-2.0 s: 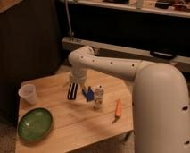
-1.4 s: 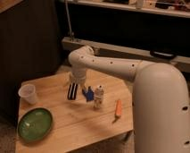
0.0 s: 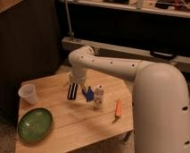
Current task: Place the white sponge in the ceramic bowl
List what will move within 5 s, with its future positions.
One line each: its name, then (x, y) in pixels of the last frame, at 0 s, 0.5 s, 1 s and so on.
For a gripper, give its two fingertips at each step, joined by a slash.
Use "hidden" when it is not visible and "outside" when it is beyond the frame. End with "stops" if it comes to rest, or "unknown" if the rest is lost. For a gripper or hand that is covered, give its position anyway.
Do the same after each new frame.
robot's right gripper: (83, 92)/(64, 87) (83, 92)/(64, 87) (83, 92)/(64, 87) (83, 92)/(64, 87) (83, 92)/(64, 87) (83, 92)/(64, 87) (83, 86)/(63, 87) (85, 75)/(67, 82) (88, 78)/(71, 85) (95, 80)/(78, 87) (96, 82)/(79, 88)

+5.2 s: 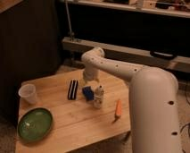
blue and white sponge: (88, 94) (88, 94) (88, 94) (88, 94) (89, 94) (89, 95) (88, 93) (86, 86) (74, 77) (56, 82) (41, 92)
robot's right gripper: (95, 82)/(79, 89) (95, 85)/(80, 92) (92, 87)/(77, 94) (92, 89)/(77, 96) (90, 93)/(80, 98) (87, 95)/(85, 96) (85, 96)/(84, 96) (81, 85)/(80, 85) (66, 75)/(65, 76) (50, 84)/(49, 84) (33, 96)/(31, 97)

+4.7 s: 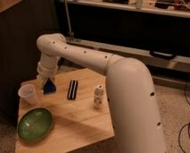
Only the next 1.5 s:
blue and white sponge: (49, 87) (36, 96) (29, 98) (30, 102)
robot's right gripper: (43, 89)/(41, 90) (27, 99)/(26, 100) (28, 100)/(15, 106) (37, 97)/(13, 112)

